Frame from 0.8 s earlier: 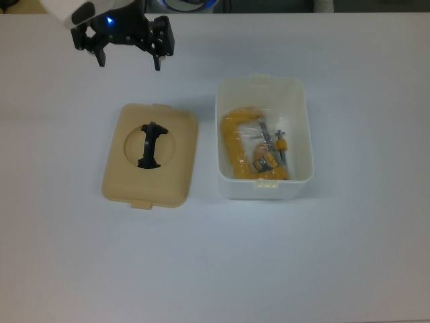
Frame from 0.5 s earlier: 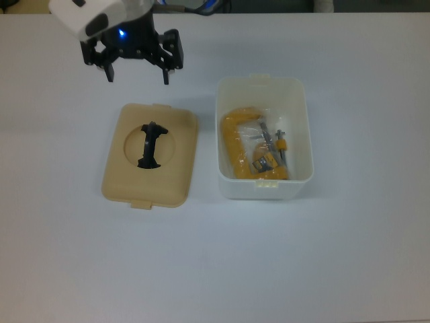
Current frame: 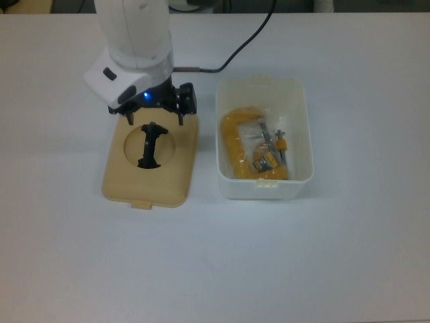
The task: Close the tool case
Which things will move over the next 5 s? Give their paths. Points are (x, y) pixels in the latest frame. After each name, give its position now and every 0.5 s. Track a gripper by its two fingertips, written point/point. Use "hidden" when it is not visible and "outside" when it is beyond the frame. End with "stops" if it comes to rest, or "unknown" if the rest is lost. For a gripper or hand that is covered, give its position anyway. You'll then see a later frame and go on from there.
tan lid with black handle: (150, 155) (150, 155) (150, 155) (150, 155) (147, 154) (134, 145) (117, 126) (130, 118) (177, 115) (224, 115) (250, 119)
gripper: (135, 122)/(180, 122) (137, 135)/(179, 137) (132, 140)/(172, 142) (137, 142)/(165, 143) (146, 143)/(151, 143) (133, 135)/(138, 135) (109, 108)/(114, 109) (120, 95)/(125, 96) (177, 94)/(183, 94) (227, 93)/(233, 94) (252, 101)/(257, 101)

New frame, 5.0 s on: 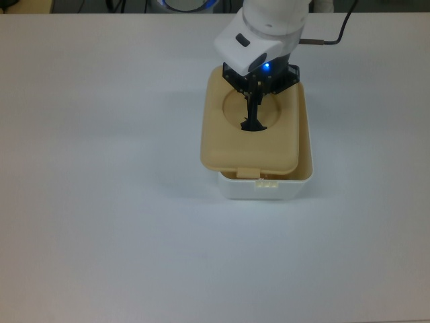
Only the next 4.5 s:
tan lid with black handle: (251, 120) (257, 118) (258, 118) (261, 122) stops
gripper: (253, 101)/(258, 101) (260, 100)/(266, 100) (261, 100)/(266, 101) (259, 105)/(271, 106) (249, 101)/(289, 104) (241, 84)/(290, 87) (180, 32)/(231, 38) (101, 29)/(152, 39) (81, 26)/(132, 36) (83, 27)/(135, 36)

